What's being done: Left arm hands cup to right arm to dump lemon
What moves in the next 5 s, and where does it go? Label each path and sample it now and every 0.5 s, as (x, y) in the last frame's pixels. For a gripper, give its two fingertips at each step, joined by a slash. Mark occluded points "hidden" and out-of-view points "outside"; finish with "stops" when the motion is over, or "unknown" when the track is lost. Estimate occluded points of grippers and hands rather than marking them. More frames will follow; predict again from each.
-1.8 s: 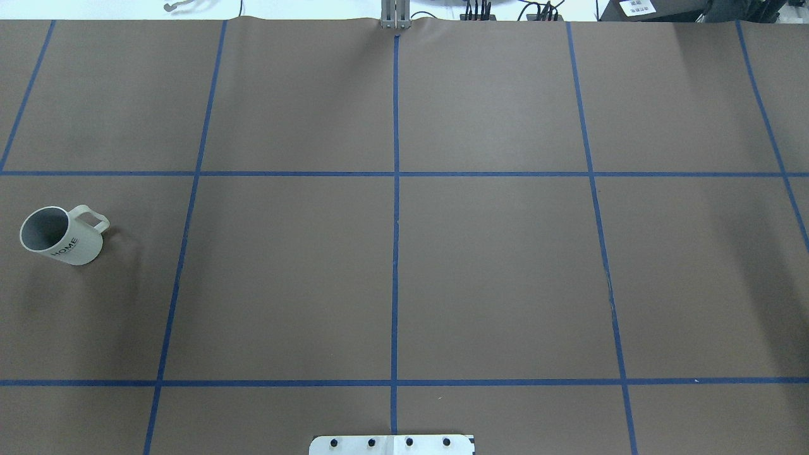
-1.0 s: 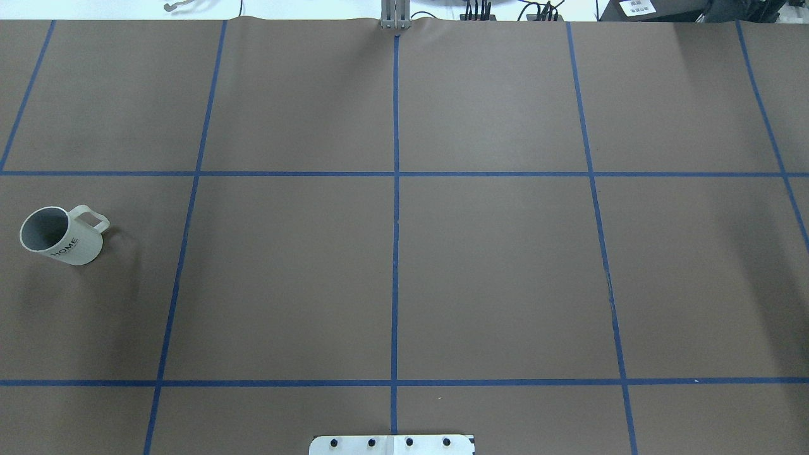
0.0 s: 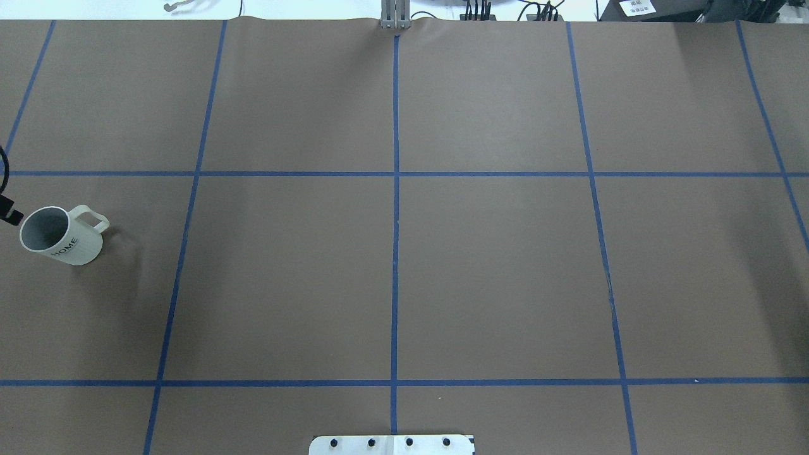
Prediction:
white mug: (64, 235) (64, 235) (64, 235) (75, 229) (97, 216) (119, 203) (185, 198) (318, 201) (387, 180) (422, 159) (449, 150)
robot's left gripper: outside/(19, 221) (2, 230)/(44, 241) (2, 234)/(45, 243) (7, 233)/(48, 240) (30, 240)/(34, 240) (54, 214)/(56, 214) (148, 202)/(150, 201) (289, 214)/(291, 212) (374, 194)/(376, 192) (410, 167)/(411, 165) (437, 162)/(438, 160)
robot's right gripper: outside outside outside outside outside outside (761, 196)/(798, 190) (632, 188)/(670, 186) (542, 195)/(582, 191) (473, 221)/(518, 213) (441, 230)/(491, 217)

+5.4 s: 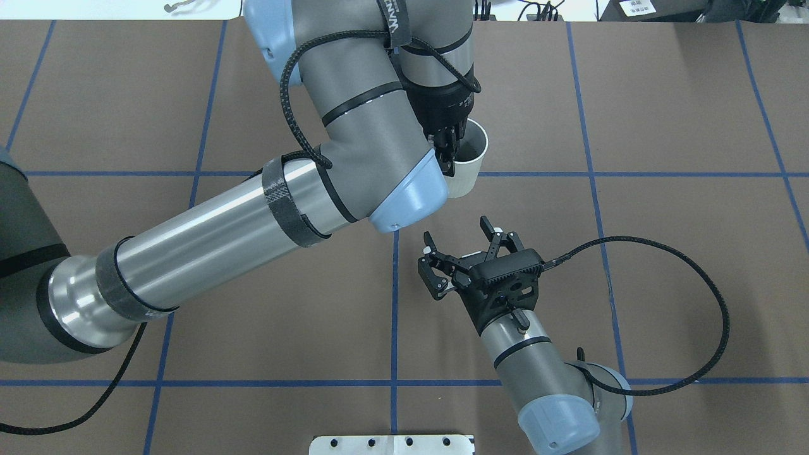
white mug: (461, 158) (461, 162) (467, 175) (471, 181) (476, 188) (480, 194) (482, 197) (482, 198) (483, 198) (530, 201) (675, 191)
yellow lemon: hidden hidden hidden hidden hidden hidden hidden hidden (478, 210) (524, 213) hidden
robot's left gripper: (449, 172)/(450, 170) (448, 176)/(449, 174) (454, 190)/(455, 188) (459, 199)/(460, 197) (460, 202)/(461, 200) (464, 210)/(465, 208) (466, 215)/(467, 213) (465, 217)/(466, 215) (466, 218)/(482, 189) (435, 184)/(467, 126) (390, 172)/(420, 116)
robot's right gripper: (429, 235)/(481, 220) (436, 222)/(488, 209) (439, 211)/(492, 199) (440, 207)/(493, 195) (441, 206)/(494, 194) (442, 205)/(495, 194) (442, 205)/(495, 194) (445, 204)/(492, 193) (447, 204)/(495, 194) (489, 211)/(536, 199) (626, 205)/(670, 194)

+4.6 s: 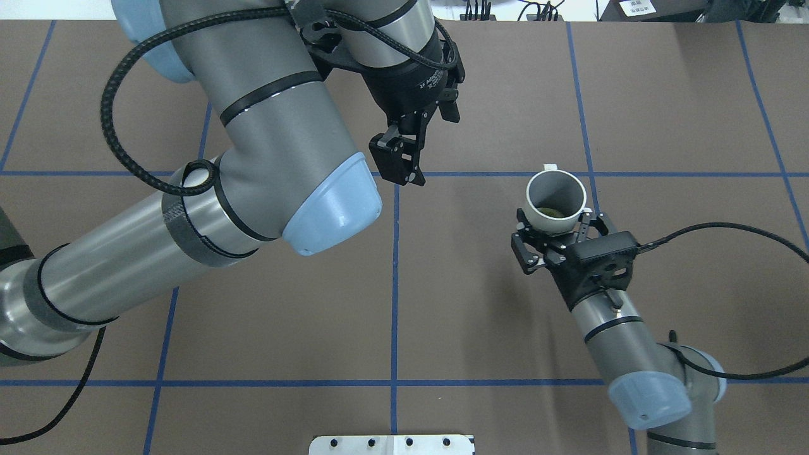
white mug: (554, 202) (725, 187) hidden hidden hidden hidden hidden hidden hidden hidden hidden
robot's left gripper: (420, 179)/(452, 122) (385, 171)/(415, 116) (383, 170)/(412, 115) (383, 170)/(412, 115) (383, 170)/(412, 115) (383, 169)/(412, 115) (383, 170)/(412, 115) (380, 167)/(410, 111) (372, 152)/(401, 95) (364, 138)/(393, 80) (360, 131)/(389, 73)
robot's right gripper: (519, 211)/(565, 200) (682, 197)/(725, 187) outside outside outside outside outside outside outside outside outside

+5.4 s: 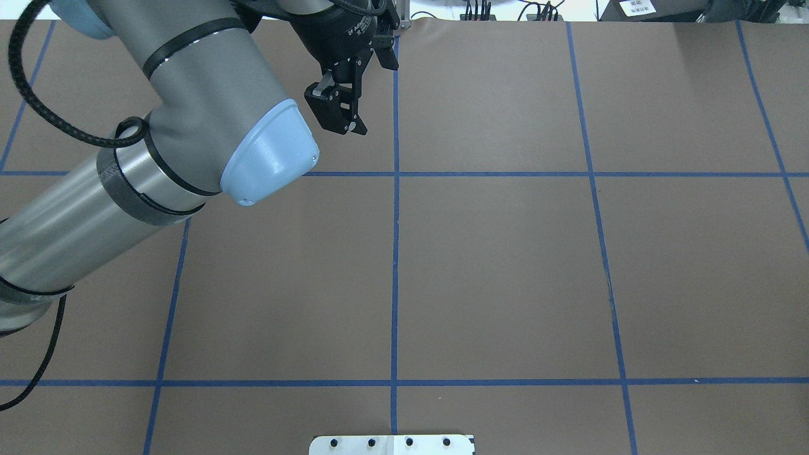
white mug: hidden hidden hidden hidden (757, 104) (656, 109) (562, 138) (486, 168) (470, 193) (465, 202) (464, 204)
robot's left gripper: (361, 129)/(390, 70) (361, 129)/(390, 70) (361, 131)/(390, 73) (362, 133)/(393, 74) (375, 148)/(407, 88) (388, 155)/(421, 95) (388, 148)/(424, 94) (397, 157)/(442, 113) (413, 202)/(463, 167) (427, 219)/(466, 193) (430, 219)/(463, 196)
robot's right gripper: outside outside outside outside (735, 91)/(743, 117) (626, 106)/(658, 119) (502, 143)/(545, 148) (455, 176)/(503, 177) (441, 191)/(490, 191) (436, 196)/(485, 196) (434, 198)/(484, 198)

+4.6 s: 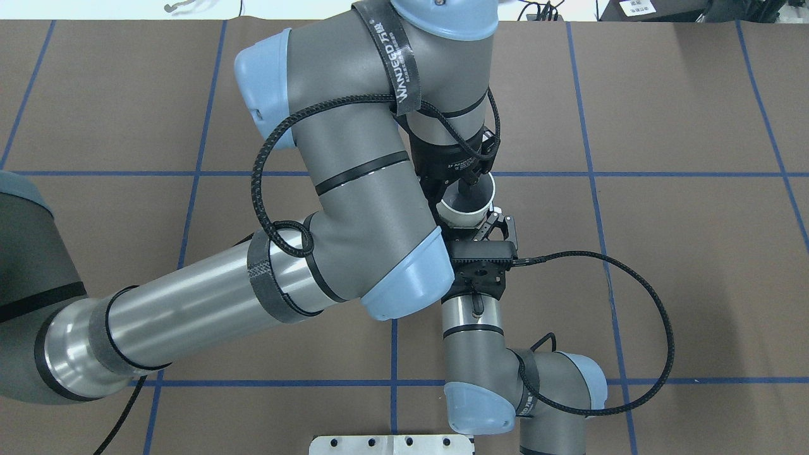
white mug: (465, 202) (464, 205) (466, 205) (466, 205) (465, 204) (466, 199) (438, 196) (355, 200) (238, 199) (122, 201) (70, 216)
robot's left gripper: (429, 219)/(465, 195) (430, 219)/(463, 196) (433, 217)/(457, 201) (437, 214)/(450, 205) (438, 213)/(440, 211) (440, 210)/(442, 208) (441, 196)/(444, 194) (340, 204)/(343, 202) (198, 201)/(201, 200) (82, 197)/(84, 197) (29, 210)/(31, 210)
robot's right gripper: (436, 196)/(485, 196) (433, 198)/(484, 199) (434, 199)/(484, 199) (434, 199)/(485, 199) (434, 200)/(485, 200) (432, 211)/(487, 210) (433, 226)/(486, 224) (463, 213)/(513, 209) (544, 189)/(595, 177) (680, 175)/(732, 161) (784, 175)/outside

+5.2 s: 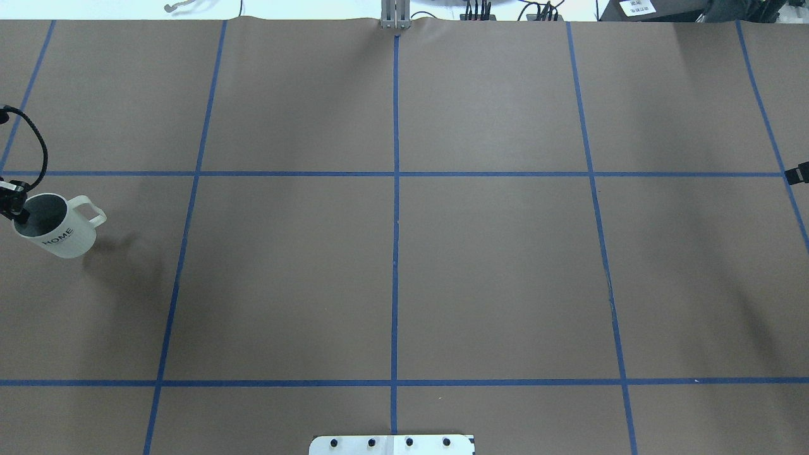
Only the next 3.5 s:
white mug: (57, 225) (55, 232) (54, 240) stops
robot's left gripper: (24, 219)/(26, 220) (23, 229)/(27, 229) outside/(18, 205) outside outside outside outside outside
robot's right gripper: (790, 178)/outside (793, 181)/outside outside outside outside outside outside outside

